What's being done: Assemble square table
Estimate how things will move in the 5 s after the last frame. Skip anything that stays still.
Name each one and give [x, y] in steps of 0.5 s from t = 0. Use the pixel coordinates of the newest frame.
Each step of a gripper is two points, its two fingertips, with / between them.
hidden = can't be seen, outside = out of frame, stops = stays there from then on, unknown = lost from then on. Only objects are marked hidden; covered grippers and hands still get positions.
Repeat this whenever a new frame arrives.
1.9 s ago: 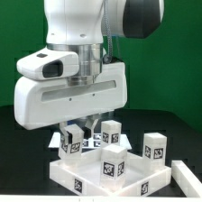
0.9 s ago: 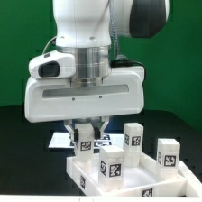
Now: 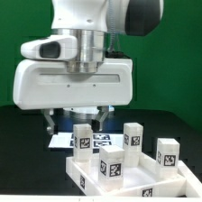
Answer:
gripper: [57, 134]/[92, 131] [54, 135]/[87, 130] [54, 133]/[91, 133] [52, 132]/[88, 134] [68, 125]/[87, 132] [79, 126]/[91, 133] [73, 123]/[82, 128] [78, 124]/[96, 129] [64, 122]/[96, 125] [61, 128]/[94, 130] [66, 134]/[88, 136]

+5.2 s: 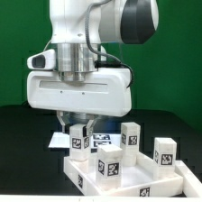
white tagged table leg: [109, 168] [111, 168] [113, 169] stops
gripper: [71, 134]/[83, 136] [72, 135]/[80, 139] [78, 134]/[77, 138] [79, 135]/[72, 138] [83, 132]/[87, 140] [75, 133]/[96, 140] [72, 135]/[96, 139] [78, 136]/[87, 140] [85, 137]/[83, 141] [86, 137]/[83, 142] [79, 136]/[93, 143]

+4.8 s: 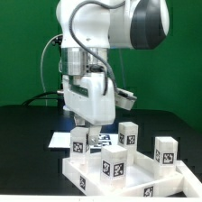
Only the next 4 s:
white tagged table leg: [80, 148] [80, 148] [80, 149] [79, 149] [77, 150] [76, 150] stops
white tagged table leg: [127, 144] [127, 144] [127, 144] [125, 143] [121, 143] [117, 142] [115, 141] stops
white tagged table leg: [114, 169] [114, 169] [114, 169] [115, 169] [118, 168] [122, 168] [123, 168] stops
white tagged table leg: [165, 159] [165, 159] [165, 159] [165, 158] [163, 157] [161, 155] [160, 154] stops
white square tabletop: [122, 177] [122, 177] [122, 177] [121, 176] [120, 176] [118, 175] stops
gripper: [81, 135]/[92, 143] [72, 136]/[97, 142] [70, 137]/[93, 142] [74, 139]/[81, 142] [79, 139]/[75, 142] [81, 140]/[72, 143] [83, 142]/[70, 144] [86, 141]/[68, 145] [88, 136]/[74, 143]

